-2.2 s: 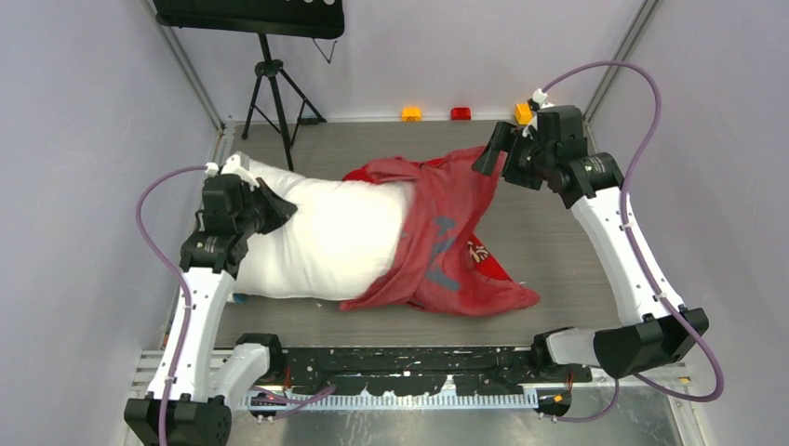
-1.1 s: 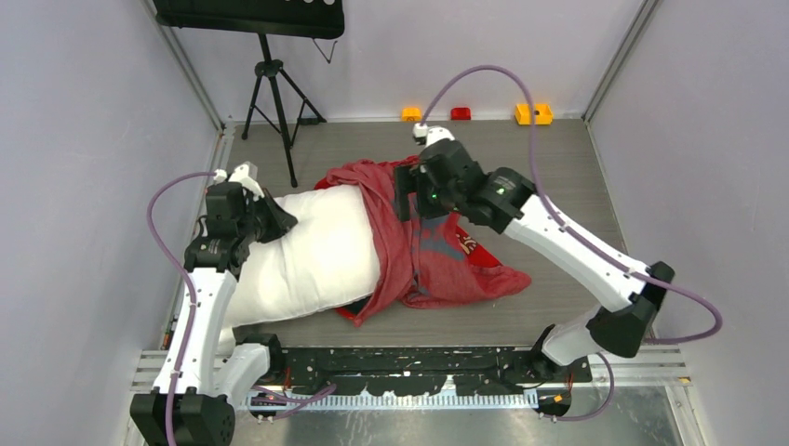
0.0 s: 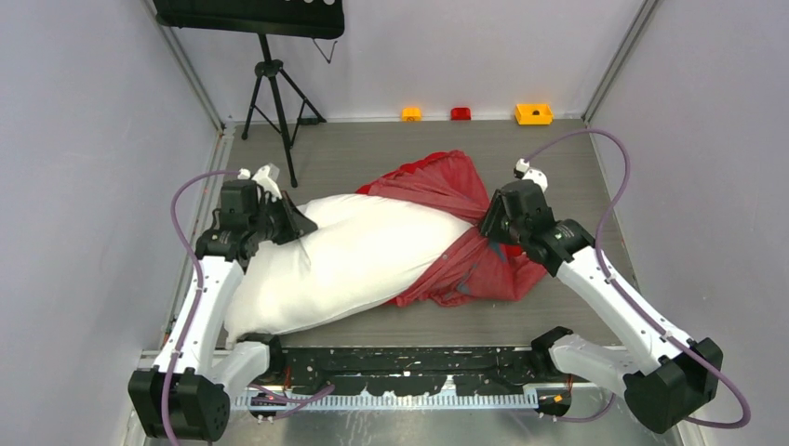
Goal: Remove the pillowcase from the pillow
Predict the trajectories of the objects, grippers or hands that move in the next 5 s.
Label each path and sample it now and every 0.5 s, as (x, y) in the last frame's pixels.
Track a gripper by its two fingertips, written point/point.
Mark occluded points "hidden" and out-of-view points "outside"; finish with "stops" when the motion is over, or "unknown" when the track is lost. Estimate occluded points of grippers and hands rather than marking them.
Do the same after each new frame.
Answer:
white pillow: (344, 259) (341, 257) (342, 256) (345, 255) (345, 255) (345, 255) (347, 248) (347, 238) (336, 237) (325, 237) (311, 236)
red patterned pillowcase: (459, 235) (461, 237) (467, 239) (473, 241) (475, 242) (476, 243) (473, 245) (467, 249) (460, 254) (453, 259) (446, 267)
robot's left gripper: (311, 226)/(312, 226) (304, 223)/(330, 216) (363, 222)/(397, 246) (361, 227)/(391, 260) (360, 233)/(387, 268) (371, 239)/(395, 274) (385, 256)/(388, 260) (360, 233)/(360, 233) (352, 229)/(353, 229) (325, 224)/(325, 224) (322, 230)/(323, 230)
robot's right gripper: (484, 225)/(496, 228) (478, 227)/(479, 227) (469, 221)/(470, 221) (471, 216)/(472, 216) (472, 215)/(473, 216) (470, 214)/(472, 214) (470, 214)/(471, 214) (500, 222)/(501, 223) (520, 217)/(522, 218) (520, 210)/(521, 211) (468, 220)/(495, 218)

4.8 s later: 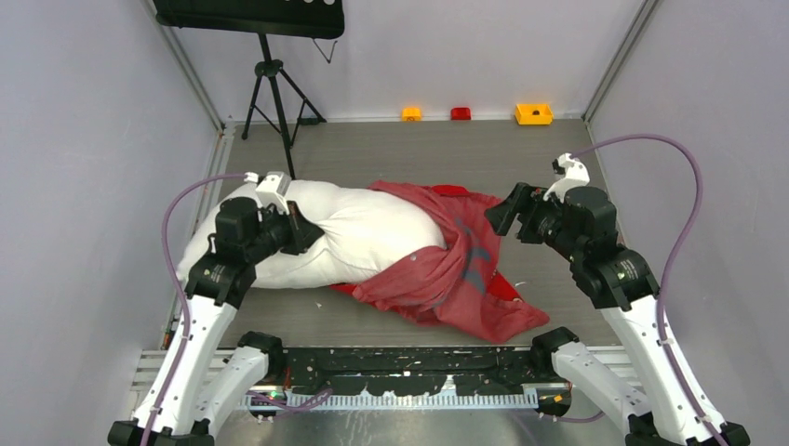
white pillow: (317, 237) (309, 235) (305, 233) (301, 230) (264, 257) (265, 256) (265, 256) (267, 258) (269, 256) (284, 229) (280, 210)
red patterned pillowcase: (449, 262) (443, 264) (438, 259) (434, 255) (418, 248) (415, 246) (415, 245) (450, 214) (467, 197) (487, 151) (497, 142)
robot's left gripper: (321, 228)/(321, 228) (326, 229)/(326, 230) (327, 229)/(327, 229) (312, 215)/(312, 215) (281, 211)/(282, 211) (281, 211)/(282, 211) (281, 212)/(282, 212) (281, 215)/(282, 215) (288, 215)/(289, 215) (291, 198)/(292, 198) (261, 178)/(262, 178)
robot's right gripper: (486, 212)/(517, 215) (443, 243)/(465, 236) (417, 279)/(446, 262) (451, 267)/(455, 265) (463, 249)/(496, 243) (439, 270)/(471, 263) (465, 269)/(465, 269) (557, 171)/(557, 171) (570, 139)/(570, 139) (624, 47)/(624, 47) (654, 28)/(654, 28)

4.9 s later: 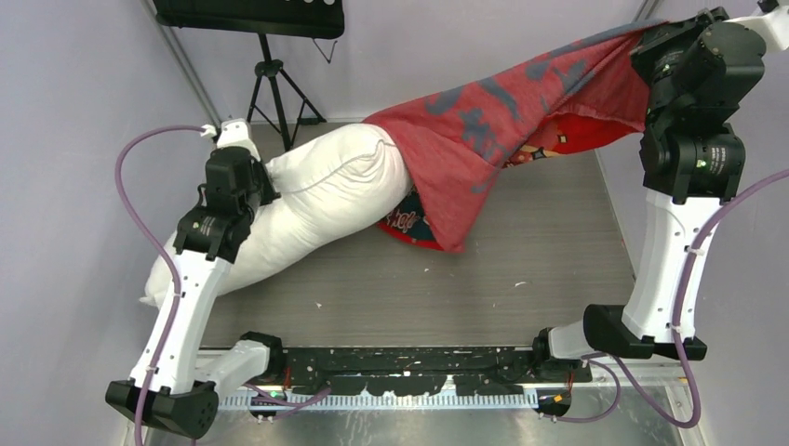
white pillow: (285, 212) (260, 200) (299, 200) (323, 218) (351, 235) (355, 238) (354, 238) (355, 238) stops
red patterned pillowcase: (498, 133) (493, 184) (480, 203) (486, 208) (496, 209) (501, 208) stops
robot's left gripper: (266, 178)/(267, 178) (265, 151)/(266, 150) (292, 146)/(293, 146) (343, 171)/(343, 171) (321, 151)/(357, 147) (247, 185)/(287, 176) (247, 212)/(283, 199) (247, 239)/(278, 222) (257, 222)/(286, 213) (268, 212)/(297, 208) (264, 211)/(298, 207)
robot's right gripper: (655, 25)/(655, 25) (571, 117)/(572, 117) (503, 168)/(530, 187) (470, 192)/(500, 206) (478, 179)/(509, 189) (499, 177)/(529, 184) (521, 186)/(549, 200) (524, 210)/(554, 223) stops

